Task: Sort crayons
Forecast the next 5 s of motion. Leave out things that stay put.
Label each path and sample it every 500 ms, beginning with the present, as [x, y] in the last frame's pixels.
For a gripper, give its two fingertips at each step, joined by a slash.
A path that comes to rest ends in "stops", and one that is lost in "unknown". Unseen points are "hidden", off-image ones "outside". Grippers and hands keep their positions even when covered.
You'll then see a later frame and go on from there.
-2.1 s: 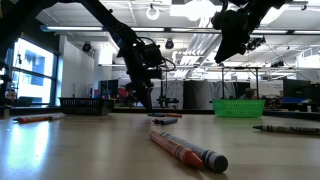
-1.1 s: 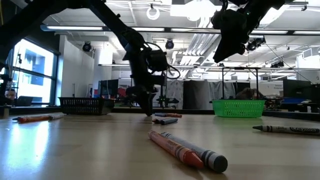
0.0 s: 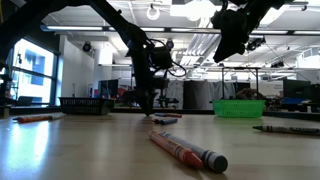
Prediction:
robot's left gripper: [150, 114]/[148, 115] [157, 109]/[155, 110] [160, 108]/[158, 109] [159, 108]/[157, 109] [160, 106]/[158, 107] [158, 111]/[157, 112] [155, 113]/[153, 113] [153, 113]/[151, 113] [151, 114]/[149, 114] [150, 114]/[149, 114] [151, 111]/[150, 112]

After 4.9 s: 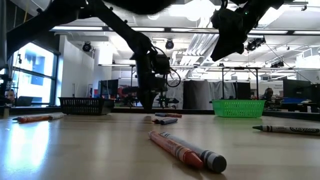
robot's left gripper: [149, 113]/[149, 113] [159, 109]/[159, 109] [160, 108]/[159, 108] [162, 105]/[161, 105] [164, 101]/[164, 101] [151, 86]/[151, 86] [143, 77]/[143, 77] [133, 64]/[133, 64] [132, 61]/[132, 61] [135, 59]/[135, 59] [135, 59]/[135, 59]
robot's right gripper: [212, 58]/[214, 61] [212, 59]/[214, 61] [212, 59]/[214, 61] [212, 60]/[214, 61] [203, 69]/[205, 70] [179, 93]/[181, 93] [161, 104]/[164, 104] [159, 102]/[162, 102] [160, 106]/[163, 106] [160, 112]/[163, 111] [160, 111]/[163, 111]

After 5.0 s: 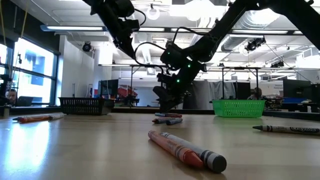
dark blue-gray crayon: [161, 114] [161, 114] [161, 114] [161, 114] [161, 114] [161, 114] [161, 114] [159, 115] [157, 115] [154, 115] [151, 116]
robot's right gripper: [160, 111]/[163, 111] [156, 109]/[159, 109] [159, 109]/[162, 109] [160, 109]/[163, 109] [159, 110]/[162, 109] [158, 110]/[162, 109] [160, 112]/[163, 111] [158, 116]/[161, 115] [152, 119]/[155, 118] [149, 119]/[152, 119] [145, 120]/[149, 120]

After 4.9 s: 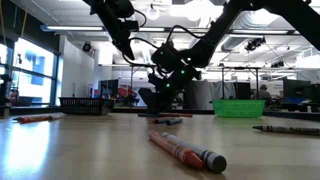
dark blue-gray crayon: [151, 116] [149, 116] [147, 116] [145, 116] [145, 116] [146, 116] [146, 116] [145, 116] [139, 109] [120, 88] [107, 75]
robot's left gripper: [134, 60]/[134, 60] [134, 60]/[134, 60] [133, 61]/[133, 61] [131, 70]/[131, 70] [140, 80]/[139, 79] [149, 103]/[148, 103] [145, 115]/[145, 117] [136, 121]/[136, 121] [133, 111]/[133, 111] [130, 82]/[130, 82] [84, 72]/[84, 72]
robot's right gripper: [146, 120]/[150, 120] [141, 120]/[145, 120] [145, 106]/[148, 106] [171, 85]/[174, 84] [209, 85]/[211, 83] [225, 87]/[226, 85] [225, 87]/[226, 85] [229, 87]/[229, 85] [233, 87]/[234, 85] [208, 84]/[210, 82] [202, 83]/[205, 82]

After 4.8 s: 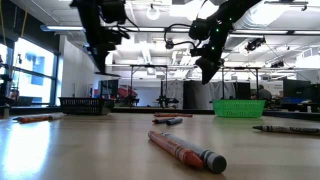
robot's left gripper: [103, 74]/[103, 74] [59, 59]/[59, 59] outside outside outside outside [26, 72]/[24, 67] [125, 79]/[127, 77] [153, 86]/[155, 86] [162, 106]/[164, 107] [164, 112]/[166, 113]
robot's right gripper: [203, 84]/[206, 83] [202, 83]/[205, 82] [199, 82]/[201, 81] [197, 81]/[200, 80] [197, 81]/[200, 80] [199, 82]/[202, 81] [199, 82]/[202, 81] [198, 81]/[200, 80] [209, 85]/[212, 84] stops

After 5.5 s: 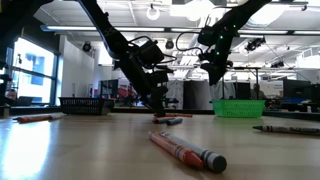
orange crayon: [166, 116] [165, 116] [164, 107] [140, 82] [96, 86] [93, 93] hidden hidden hidden hidden hidden
robot's left gripper: [161, 117]/[162, 118] [159, 118]/[159, 118] [162, 105]/[162, 105] [135, 82]/[135, 82] [94, 86]/[94, 86] [90, 91]/[91, 92] [98, 90]/[102, 90] [117, 77]/[121, 77] [134, 68]/[136, 67] stops
robot's right gripper: [211, 85]/[214, 84] [211, 85]/[214, 84] [211, 85]/[214, 84] [212, 86]/[215, 85] [209, 84]/[212, 84] [208, 84]/[211, 83] [202, 83]/[204, 84] [199, 86]/[200, 87] [181, 103]/[181, 102] [169, 111]/[169, 109] [164, 116]/[165, 115]

